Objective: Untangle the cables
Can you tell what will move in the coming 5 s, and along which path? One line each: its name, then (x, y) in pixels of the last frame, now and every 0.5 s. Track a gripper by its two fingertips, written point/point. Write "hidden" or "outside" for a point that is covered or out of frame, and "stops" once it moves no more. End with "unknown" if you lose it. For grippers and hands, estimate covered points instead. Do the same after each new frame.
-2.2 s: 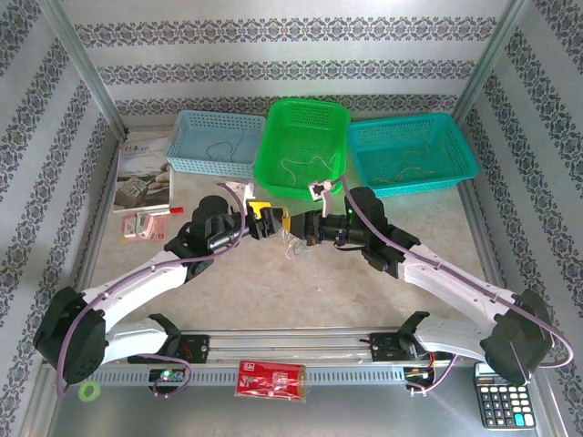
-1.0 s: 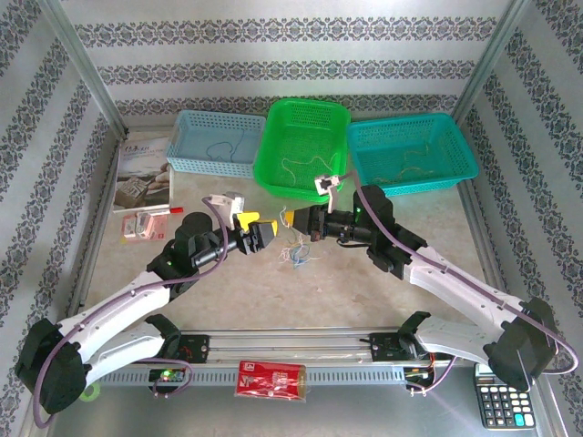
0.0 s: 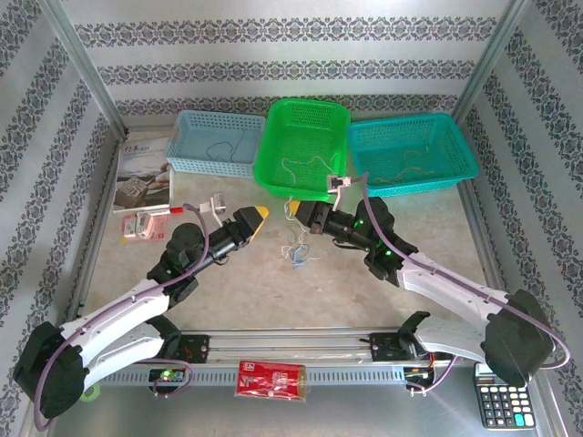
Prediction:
long white cable: (296, 229) (299, 223) (298, 221) (297, 221) (297, 220) (296, 214) (297, 206) (304, 192) (308, 173) (328, 144) (307, 152)
blue cable: (300, 255) (300, 253) (299, 252) (299, 253) (298, 253) (297, 250) (296, 247) (298, 242) (308, 234) (322, 228) (325, 227)
short white cable: (292, 251) (294, 246) (293, 245) (292, 246) (292, 246) (292, 245) (292, 243) (295, 240) (293, 237) stops
robot's left gripper: (263, 219)/(268, 211) (273, 213)/(274, 204) (278, 203)/(277, 195) (282, 202)/(281, 195) (281, 198)/(281, 195) (278, 194)/(278, 193) (284, 176)/(284, 176) (290, 169)/(290, 169) (297, 130)/(297, 130) (282, 95)/(282, 95) (275, 84)/(275, 84)
robot's right gripper: (291, 205)/(291, 205) (293, 193)/(293, 193) (290, 192)/(291, 192) (289, 191)/(289, 191) (289, 195)/(289, 195) (292, 197)/(295, 199) (309, 215)/(321, 212) (292, 217)/(305, 213) (307, 208)/(309, 207) (323, 224)/(331, 225) (329, 231)/(345, 234)

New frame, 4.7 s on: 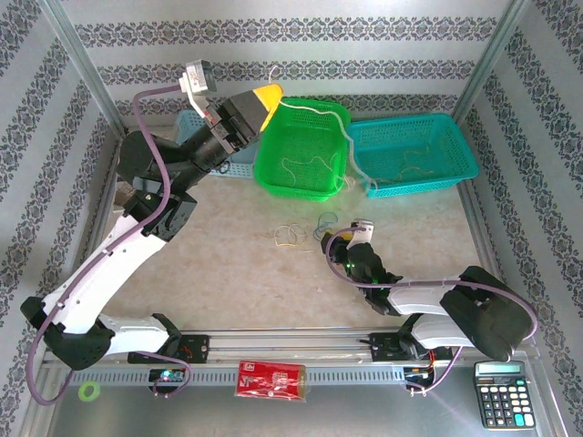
long white cable: (341, 132) (285, 165) (310, 147) (314, 148) (305, 160) (296, 164) (293, 161) stops
robot's left gripper: (279, 88)/(279, 88) (274, 84)/(274, 84) (277, 77)/(277, 77) (303, 65)/(303, 65) (302, 109)/(315, 106) (289, 109)/(313, 106) (268, 152)/(291, 149) (254, 212)/(278, 211) (252, 229)/(275, 228) (253, 223)/(277, 221) (253, 217)/(277, 216)
robot's right gripper: (327, 232)/(340, 233) (331, 227)/(348, 230) (346, 223)/(370, 227) (352, 215)/(377, 219) (351, 219)/(373, 223) (352, 214)/(369, 219) (351, 216)/(364, 222) (342, 227)/(356, 233) (338, 241)/(347, 244) (329, 236)/(337, 239) (329, 233)/(329, 233)

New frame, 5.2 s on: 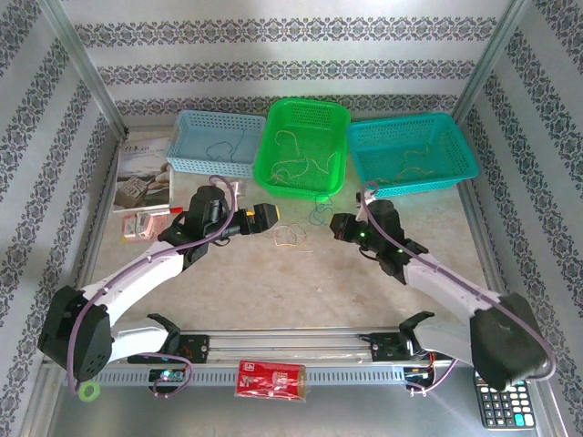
blue cable: (320, 210) (312, 210) (308, 209) (305, 207) (304, 205) (307, 202) (311, 202) (316, 202) (314, 202) (310, 203) (307, 202)
robot's left gripper: (255, 215)/(278, 213) (271, 206)/(285, 203) (284, 211)/(295, 209) (289, 211)/(296, 210) (293, 211)/(294, 211) (293, 199)/(293, 199) (298, 188)/(298, 188) (298, 180)/(298, 180) stops
robot's right gripper: (331, 220)/(331, 220) (326, 219)/(326, 219) (314, 217)/(314, 217) (312, 216)/(313, 216) (313, 215)/(313, 215) (321, 220)/(322, 220) (318, 219)/(318, 219) (321, 221)/(328, 223) (331, 218)/(343, 222) (322, 216)/(337, 220) (319, 212)/(334, 216)

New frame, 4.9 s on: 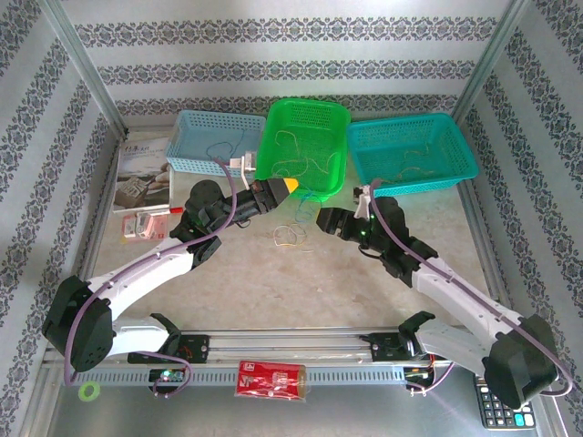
blue cable: (307, 203) (307, 201) (306, 200) (308, 197) (314, 187) (308, 165) (274, 134) (240, 103) (239, 119) (238, 135) (237, 147)
robot's left gripper: (297, 183)/(297, 183) (297, 181)/(297, 181) (298, 180)/(298, 180) (299, 180)/(299, 180) (301, 171)/(301, 171) (300, 142)/(300, 142) (265, 100)/(265, 100) (217, 69)/(217, 69) (207, 57)/(207, 57) (212, 82)/(213, 81) (202, 107)/(214, 98)
robot's right gripper: (318, 213)/(333, 217) (317, 208)/(332, 212) (313, 202)/(327, 206) (309, 200)/(316, 204) (321, 211)/(321, 211) (325, 220)/(325, 220) (322, 228)/(330, 231) (324, 224)/(337, 229) (331, 225)/(344, 230) stops

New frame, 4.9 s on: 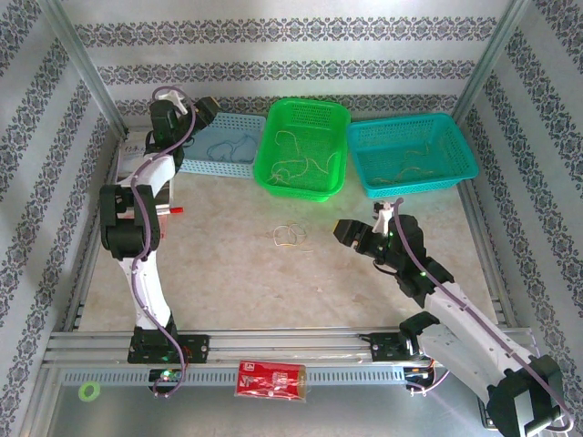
short white cable: (291, 236) (291, 236) (291, 236) (291, 236) (291, 236) (291, 235) (293, 232) (292, 232) (294, 230) (293, 225) (291, 219)
robot's left gripper: (203, 109)/(214, 101) (203, 115)/(214, 104) (246, 190)/(266, 190) (263, 226)/(283, 232) (273, 230)/(284, 234) (283, 228)/(284, 228) (288, 219)/(288, 219) (287, 220)/(288, 220) (288, 219)/(288, 219) (286, 215)/(286, 215) (280, 206)/(280, 206)
robot's right gripper: (335, 224)/(348, 230) (331, 228)/(345, 233) (328, 229)/(343, 234) (334, 224)/(350, 230) (334, 229)/(349, 235) (320, 238)/(336, 243) (314, 233)/(329, 237) (308, 239)/(323, 241) (294, 252)/(309, 253) (309, 253)/(309, 253) (317, 247)/(317, 247)

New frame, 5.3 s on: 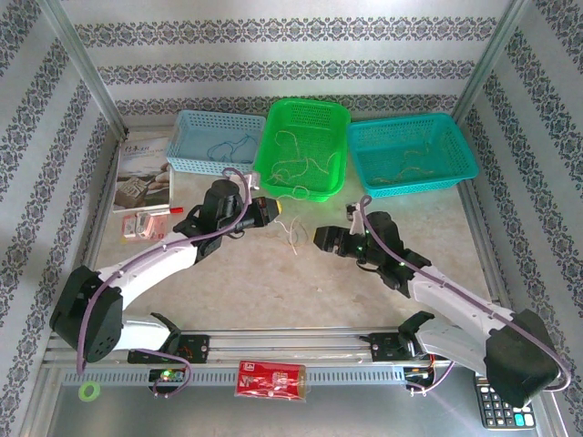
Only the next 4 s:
short white cable: (290, 215) (292, 204) (303, 183) (317, 159) (326, 140) (315, 137) (306, 144) (301, 167) (300, 170)
robot's left gripper: (280, 206)/(280, 206) (281, 197)/(281, 197) (281, 196)/(281, 196) (271, 194)/(271, 194) (254, 195)/(269, 188) (244, 192)/(262, 184) (239, 195)/(258, 188) (238, 198)/(258, 191) (234, 216)/(256, 208)
robot's right gripper: (314, 233)/(328, 235) (311, 215)/(326, 221) (296, 231)/(306, 234) (306, 213)/(306, 213) (309, 151)/(309, 151) (305, 115)/(305, 115) (294, 122)/(299, 124) (299, 138)/(312, 141) (291, 222)/(306, 221)

